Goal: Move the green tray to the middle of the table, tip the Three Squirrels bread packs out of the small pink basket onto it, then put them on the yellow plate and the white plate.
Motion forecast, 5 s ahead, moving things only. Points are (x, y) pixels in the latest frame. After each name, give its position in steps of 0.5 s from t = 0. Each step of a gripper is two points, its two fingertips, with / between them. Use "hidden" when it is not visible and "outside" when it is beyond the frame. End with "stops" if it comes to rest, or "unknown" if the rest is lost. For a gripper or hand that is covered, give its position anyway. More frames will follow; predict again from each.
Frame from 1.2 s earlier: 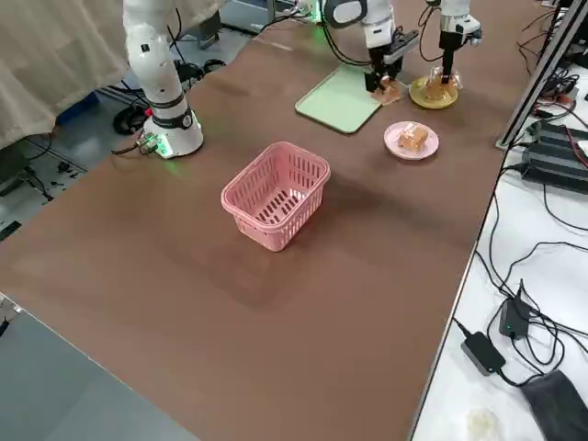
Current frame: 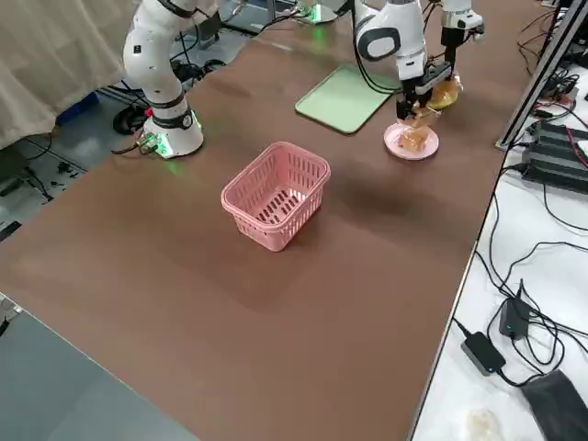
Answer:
robot's left gripper: (447, 79)/(447, 70) (448, 76)/(448, 66) (454, 62)/(454, 52) (478, 16)/(475, 6) outside outside outside outside outside outside outside
robot's right gripper: (415, 120)/(424, 114) (417, 124)/(425, 118) (418, 127)/(425, 121) (418, 126)/(427, 119) (416, 128)/(427, 119) (415, 130)/(428, 120) (412, 133)/(427, 120) (409, 134)/(428, 119) (407, 132)/(426, 118) (406, 129)/(424, 115) (406, 125)/(425, 112)

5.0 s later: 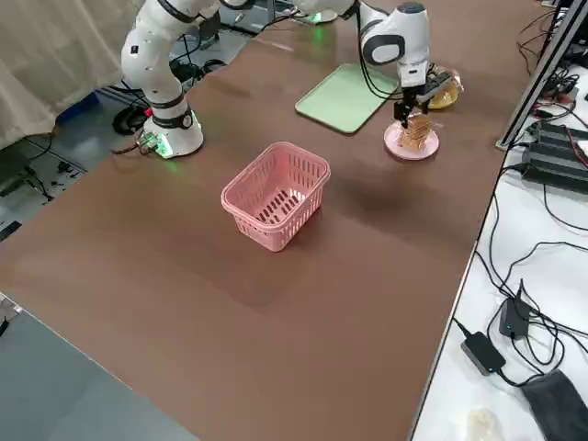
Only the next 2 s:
robot's right gripper: (406, 125)/(425, 112) (406, 115)/(426, 101) (398, 99)/(421, 83) (348, 94)/(371, 74) (309, 84)/(333, 63)

